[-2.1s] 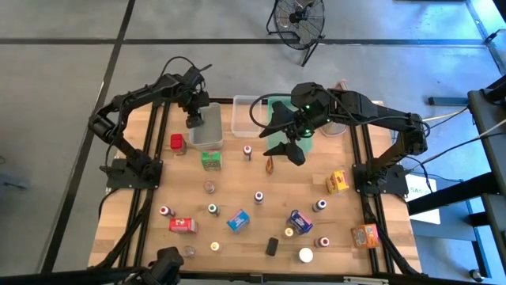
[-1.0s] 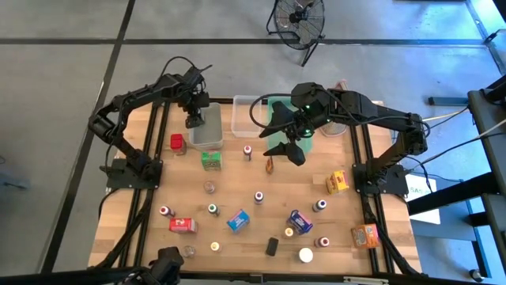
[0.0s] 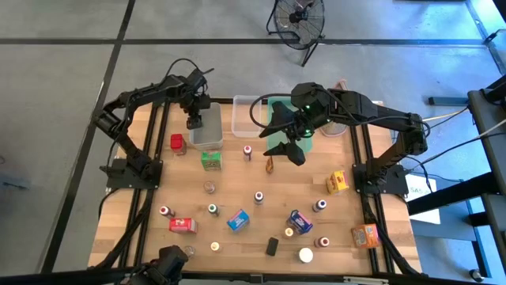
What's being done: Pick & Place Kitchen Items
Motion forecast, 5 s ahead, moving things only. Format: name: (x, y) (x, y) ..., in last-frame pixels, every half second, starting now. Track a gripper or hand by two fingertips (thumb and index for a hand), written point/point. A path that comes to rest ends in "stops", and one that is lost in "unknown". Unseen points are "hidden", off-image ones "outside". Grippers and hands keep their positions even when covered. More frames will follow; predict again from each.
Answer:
robot's left gripper: (199, 113)/(200, 122) (196, 111)/(198, 121) (196, 108)/(198, 119) (187, 106)/(192, 117) (173, 124)/(184, 131) (167, 133)/(180, 137) (159, 145)/(173, 149) (168, 145)/(181, 145) (172, 143)/(185, 144) (169, 141)/(184, 141) (169, 141)/(184, 140)
robot's right gripper: (263, 155)/(260, 138) (264, 155)/(260, 138) (263, 154)/(259, 137) (263, 155)/(259, 138) (260, 167)/(255, 150) (275, 175)/(266, 160) (287, 179)/(275, 165) (291, 187)/(278, 173) stops

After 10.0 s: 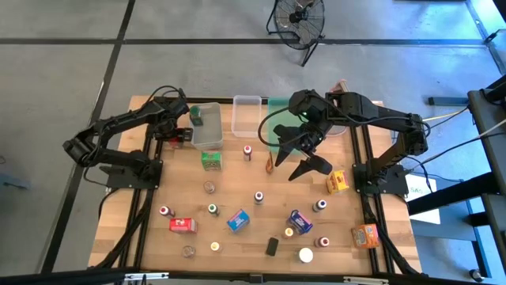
red-capped spice jar: (175, 139) (172, 136) (176, 116) (187, 119) (190, 126) (193, 128) (195, 129) (195, 133) stops
robot's left gripper: (170, 142)/(179, 142) (166, 139)/(176, 140) (170, 121)/(180, 121) (183, 124)/(194, 124) (184, 129)/(195, 129) (187, 129)/(197, 128) (189, 128)/(199, 127) (190, 132)/(200, 131) (190, 134)/(200, 134) stops
robot's right gripper: (288, 180)/(276, 167) (288, 182)/(275, 168) (288, 185)/(274, 171) (289, 188)/(275, 174) (293, 193)/(278, 179) (296, 194)/(280, 181) (298, 195)/(282, 182) stops

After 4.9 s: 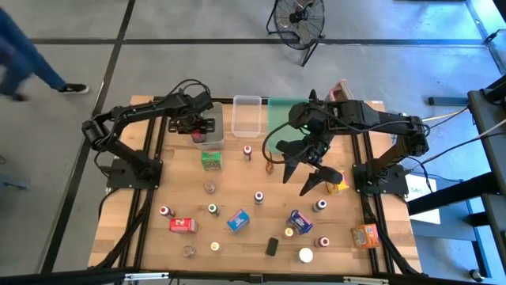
passerby's hand: outside (119, 2)/(126, 8) (236, 32)/(240, 40) (280, 49)/(281, 61) outside outside outside outside outside outside outside

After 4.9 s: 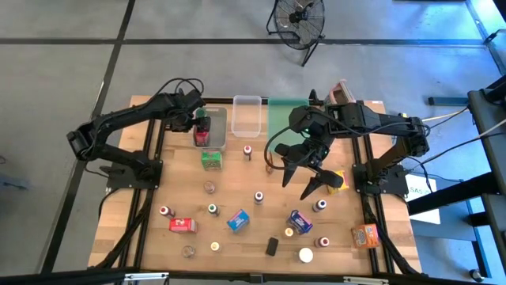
robot's left gripper: (188, 131)/(201, 131) (187, 132)/(201, 133) (186, 131)/(199, 132) (187, 132)/(200, 134) (186, 131)/(199, 133) (188, 136)/(201, 138) (192, 127)/(205, 129) (192, 131)/(202, 136) (193, 140)/(203, 147) (195, 148)/(201, 160) (190, 146)/(194, 159)
robot's right gripper: (300, 200)/(283, 187) (300, 200)/(283, 187) (300, 200)/(283, 187) (300, 200)/(283, 187) (300, 200)/(283, 187) (301, 200)/(284, 187) (299, 197)/(283, 185) (303, 204)/(288, 192) (298, 208)/(292, 192) (274, 189)/(279, 172) (247, 205)/(254, 190)

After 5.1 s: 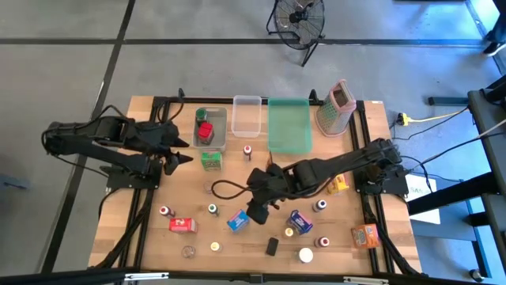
robot's right gripper: (248, 204)/(256, 190) (260, 198)/(273, 189) (255, 201)/(269, 194) (256, 199)/(270, 192) (254, 197)/(267, 190) (254, 197)/(267, 190) (254, 199)/(266, 192) (256, 198)/(264, 193) (262, 202)/(268, 197) (257, 183)/(263, 177) (253, 149)/(258, 144)

